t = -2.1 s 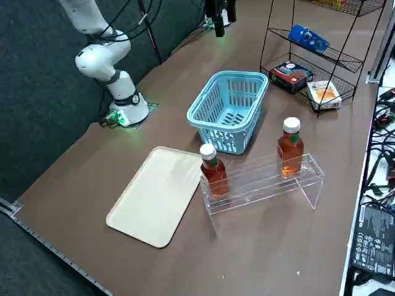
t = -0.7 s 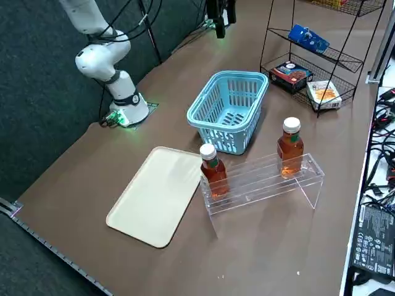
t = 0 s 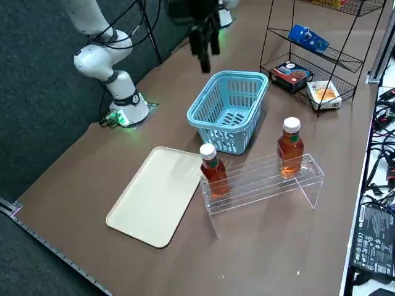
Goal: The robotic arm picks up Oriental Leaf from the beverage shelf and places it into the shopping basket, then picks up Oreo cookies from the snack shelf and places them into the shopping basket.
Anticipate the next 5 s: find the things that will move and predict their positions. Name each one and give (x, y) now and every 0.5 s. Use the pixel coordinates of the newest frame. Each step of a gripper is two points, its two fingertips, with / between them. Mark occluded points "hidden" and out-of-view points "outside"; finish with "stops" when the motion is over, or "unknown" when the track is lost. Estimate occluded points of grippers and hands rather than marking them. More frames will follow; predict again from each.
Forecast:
gripper: (207, 71)/(217, 54) (200, 97)/(206, 77) (209, 127)/(205, 105) (217, 144)/(212, 121) (220, 156)/(215, 132) (217, 165)/(213, 142) (214, 170)/(210, 146) (213, 169)/(209, 145) (213, 169)/(210, 150) (213, 168)/(210, 153) (213, 167)/(210, 153)

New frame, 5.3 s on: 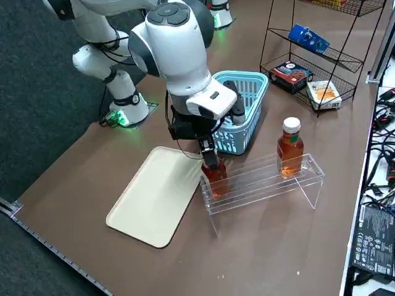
amber tea bottle with white cap: (215, 172) (216, 163) (216, 141) (217, 113) (217, 85) (219, 87) (222, 95) (224, 103) (224, 110) (224, 117) (222, 118)
gripper: (213, 166)/(211, 153) (215, 155)/(212, 142) (208, 138)/(205, 125) (202, 102)/(201, 91) (213, 69)/(216, 59) (217, 60)/(224, 50) (217, 76)/(225, 67) (221, 92)/(229, 84) (220, 105)/(228, 97) (221, 114)/(229, 105) (221, 106)/(234, 93)

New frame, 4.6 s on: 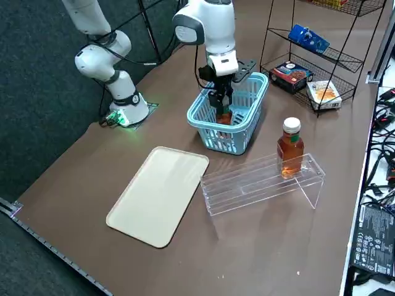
gripper: (221, 114)/(229, 106) (221, 103)/(233, 89) (215, 75)/(229, 62) (229, 58)/(238, 44) (249, 47)/(250, 35) (267, 38)/(261, 28) (276, 41)/(268, 31) (281, 41)/(269, 34) (283, 37)/(269, 30) (284, 35)/(270, 28) (291, 36)/(276, 28)

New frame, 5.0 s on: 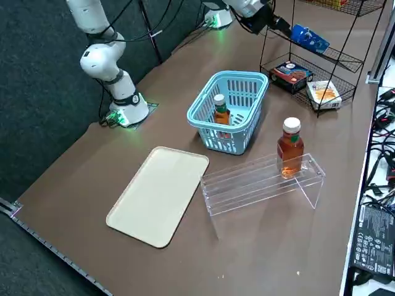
blue Oreo cookie box: (309, 39) (309, 39) (309, 39) (309, 39) (309, 39) (309, 39) (309, 39) (309, 39) (310, 38) (311, 34) (309, 30)
gripper: (291, 36)/(276, 28) (297, 38)/(281, 30) (300, 36)/(285, 29) (307, 38)/(291, 30) (309, 37)/(293, 30) (309, 37)/(293, 30) (309, 37)/(293, 30) (308, 37)/(297, 32) (308, 36)/(298, 31) (310, 31)/(299, 27) (309, 24)/(297, 20)

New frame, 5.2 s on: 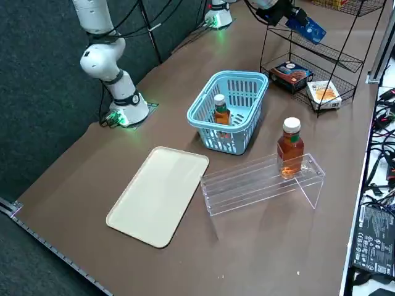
blue Oreo cookie box: (306, 28) (285, 30) (263, 31) (242, 33) (235, 44) (228, 56) (223, 67) (230, 81) (236, 93) (235, 98) (235, 103)
gripper: (305, 23)/(294, 19) (290, 18)/(279, 13) (262, 17)/(251, 12) (240, 28)/(230, 21) (226, 39)/(221, 31) (220, 44)/(221, 36) (220, 60)/(225, 51) (228, 75)/(234, 66) (235, 86)/(240, 77) (236, 96)/(241, 87) (235, 96)/(243, 82)

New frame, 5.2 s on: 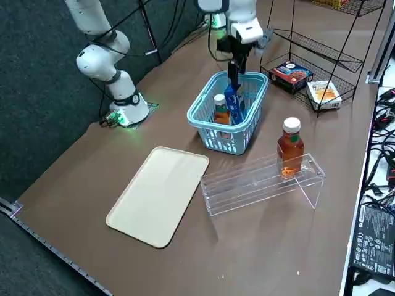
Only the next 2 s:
gripper: (235, 88)/(243, 75) (227, 54)/(236, 41) (207, 43)/(221, 30) (198, 47)/(213, 32) (198, 47)/(213, 33)

